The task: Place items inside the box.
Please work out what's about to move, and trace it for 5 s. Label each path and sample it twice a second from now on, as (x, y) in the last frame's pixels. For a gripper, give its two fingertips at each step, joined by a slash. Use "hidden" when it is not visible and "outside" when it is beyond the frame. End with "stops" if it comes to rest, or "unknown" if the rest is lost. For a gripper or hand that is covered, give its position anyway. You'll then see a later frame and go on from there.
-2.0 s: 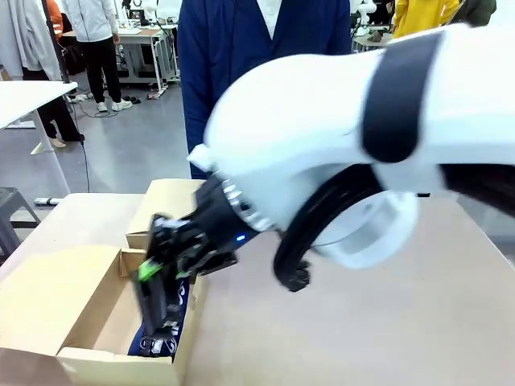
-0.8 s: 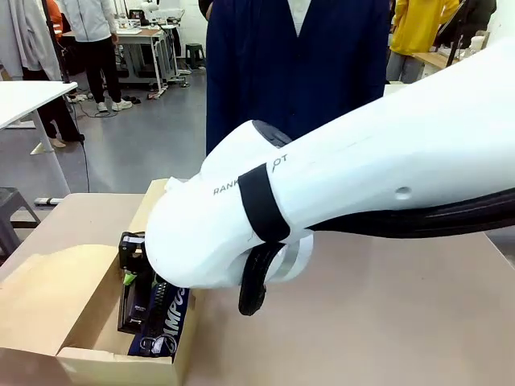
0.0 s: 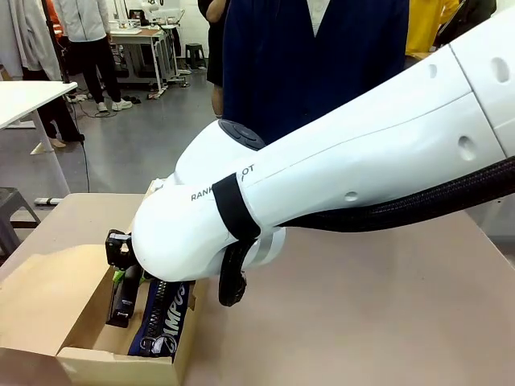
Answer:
black stapler: (125, 295) (118, 302) stops
robot's left gripper: outside outside outside outside outside outside outside outside outside outside outside/(26, 210)
robot's right gripper: (144, 286)/(107, 273) (141, 281)/(103, 267) (138, 269)/(89, 245) (221, 248)/(187, 208) (370, 293)/(353, 253) (367, 268)/(353, 228) (473, 233)/(483, 178) (486, 258)/(491, 201) (487, 251)/(494, 194) stops

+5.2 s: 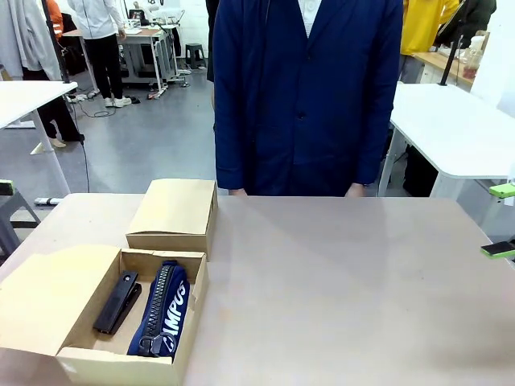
cardboard box with hinged lid: (106, 314) (106, 314) (106, 314) (106, 314) (106, 313) (105, 313) (104, 311) (103, 307) (102, 298) (125, 305) (133, 312)
robot's left gripper: outside/(13, 191) outside/(25, 201) (12, 229)/(20, 199) (2, 262)/(5, 234) (0, 293)/(3, 265) (21, 298)/(26, 270) (44, 295)/(54, 267) (54, 283)/(65, 255) (36, 256)/(52, 229) (69, 231)/(89, 201) (155, 266)/(171, 235)

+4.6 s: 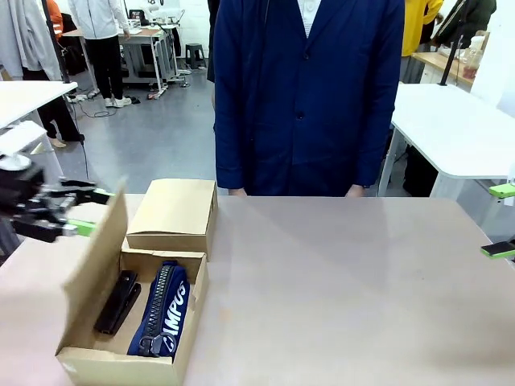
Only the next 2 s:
robot's left gripper: (88, 232)/(108, 202) (162, 276)/(177, 245) (171, 291)/(186, 258) (58, 260)/(92, 235) outside/(19, 261)

